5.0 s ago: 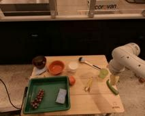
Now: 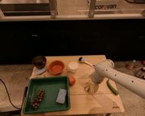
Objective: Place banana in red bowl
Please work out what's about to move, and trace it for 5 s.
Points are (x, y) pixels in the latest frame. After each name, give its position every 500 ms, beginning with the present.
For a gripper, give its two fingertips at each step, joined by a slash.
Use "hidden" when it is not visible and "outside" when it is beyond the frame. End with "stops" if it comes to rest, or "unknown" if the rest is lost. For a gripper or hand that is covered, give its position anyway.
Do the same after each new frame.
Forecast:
robot's right gripper: (92, 91)/(88, 76) (92, 91)/(89, 77) (93, 91)/(89, 77) (93, 90)/(89, 77) (93, 90)/(89, 76) (93, 90)/(89, 76) (94, 90)/(89, 76) (94, 90)/(89, 76) (93, 91)/(87, 77) (90, 89)/(86, 81) (88, 85)/(87, 84)

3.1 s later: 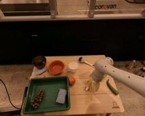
yellow banana: (89, 85) (89, 85) (88, 85) (88, 85) (87, 85) (85, 83) (82, 80) (79, 78) (76, 75) (73, 73) (71, 70)
robot's right gripper: (94, 90)/(89, 76) (94, 90)/(89, 76) (93, 91)/(86, 77) (89, 88)/(86, 82) (88, 85)/(87, 84) (88, 85)/(88, 84) (86, 79)/(85, 79) (84, 75)/(84, 74) (82, 71)/(82, 70) (77, 66)/(77, 66) (74, 64)/(73, 63)

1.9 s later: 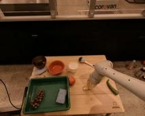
yellow banana: (88, 86) (85, 83) (82, 81) (80, 78) (77, 76) (74, 73) (71, 71) (68, 68) (66, 66) (63, 63) (60, 61)
robot's right gripper: (88, 85)/(87, 84) (88, 85)/(88, 84) (86, 80)/(85, 79) (85, 76)/(84, 75) (82, 72)/(82, 71) (79, 67)/(78, 67) (75, 64)/(75, 64) (71, 62)/(71, 62) (66, 61)/(66, 60) (63, 60)/(63, 59) (60, 60)/(60, 59)

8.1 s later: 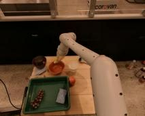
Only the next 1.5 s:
yellow banana: (57, 60) (57, 63) (56, 65) (55, 68)
robot's right gripper: (58, 59)/(57, 58) (58, 63)/(54, 57) (57, 67)/(48, 57) (58, 67)/(49, 58)

